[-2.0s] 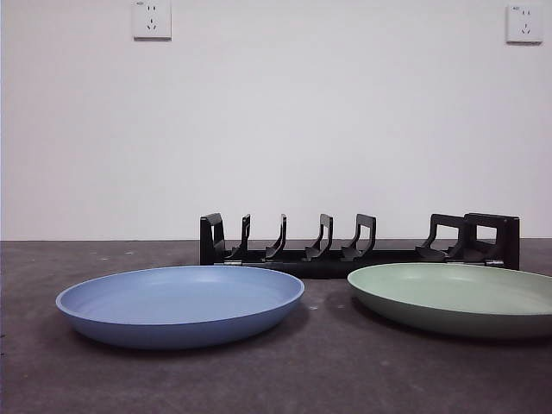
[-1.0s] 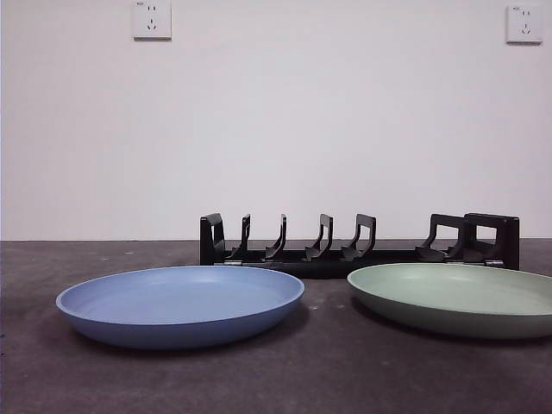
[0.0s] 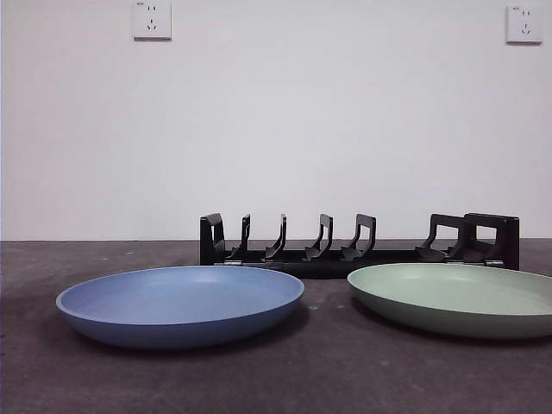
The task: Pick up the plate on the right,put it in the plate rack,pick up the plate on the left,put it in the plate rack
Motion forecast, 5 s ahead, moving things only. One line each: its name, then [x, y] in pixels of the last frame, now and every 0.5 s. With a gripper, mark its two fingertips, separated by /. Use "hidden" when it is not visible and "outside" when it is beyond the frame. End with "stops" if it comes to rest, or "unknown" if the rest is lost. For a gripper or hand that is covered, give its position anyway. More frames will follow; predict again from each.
green plate: [464, 300] [464, 300] [464, 300] [464, 300] [464, 300] [464, 300] [464, 300] [451, 266] [432, 168] [399, 87] [375, 54]
left gripper: outside outside outside outside outside outside outside outside [219, 34]/[241, 3] [249, 40]/[265, 4] [270, 60]/[288, 12]
right gripper: outside outside outside [521, 203]/[550, 207] [518, 238]/[550, 243] [523, 281]/[550, 285] [545, 296]/[550, 296] [539, 259]/[546, 259] [522, 161]/[533, 162] [497, 85]/[509, 87] [475, 62]/[489, 66]

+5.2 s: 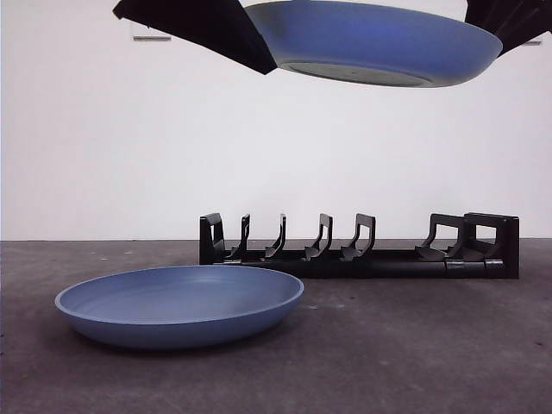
green plate: [370, 44] [368, 43] [358, 42] [344, 40] [320, 35] [293, 65] [286, 139] [279, 183] [276, 195] stops
left gripper: [271, 70]/[292, 17] [280, 55]/[288, 32] [284, 53]/[287, 42] [290, 48]/[293, 37] [310, 25]/[311, 15] outside [307, 108]/[300, 102] [301, 155]/[295, 149] [290, 170]/[299, 163] [264, 106]/[292, 95] [246, 20]/[272, 4]
right gripper: [469, 57]/[483, 62] [467, 55]/[480, 62] [448, 46]/[462, 69] [429, 36]/[443, 77] outside outside outside outside outside outside outside

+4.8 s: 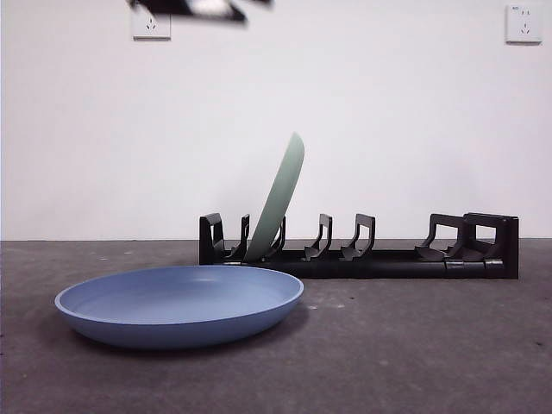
blue plate: [180, 306] [180, 306] [180, 306] [180, 306] [180, 306] [188, 289] [230, 194] [305, 36] [329, 3] [329, 6] [331, 8]
left gripper: [246, 20]/[272, 4] outside outside outside outside outside outside outside [210, 42]/[231, 0] [228, 25]/[238, 4] [243, 11]/[246, 2]
right gripper: outside [336, 47]/[387, 87] [255, 229]/[313, 243] [259, 273]/[312, 277] [262, 283]/[300, 287] [280, 276]/[301, 276] [322, 169]/[335, 169] outside outside [423, 19]/[434, 28] [416, 9]/[433, 28]

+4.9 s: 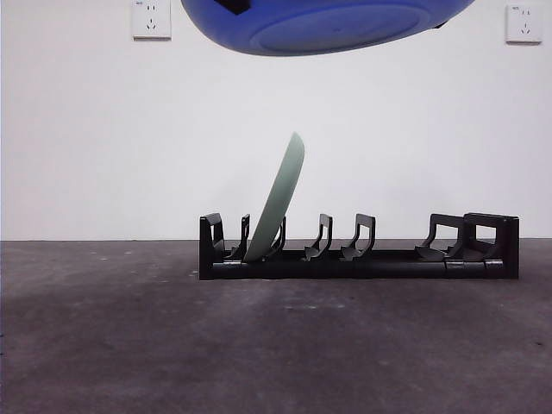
blue plate: [328, 9] [354, 7] [374, 45] [368, 105] [357, 155] [351, 190] [360, 198] stops
left gripper: [243, 11]/[246, 2] outside [405, 10]/[399, 5] [397, 70]/[391, 64] [386, 127]/[380, 121] [378, 163]/[372, 158] [364, 172]/[381, 169] [371, 140]/[400, 134] outside outside outside

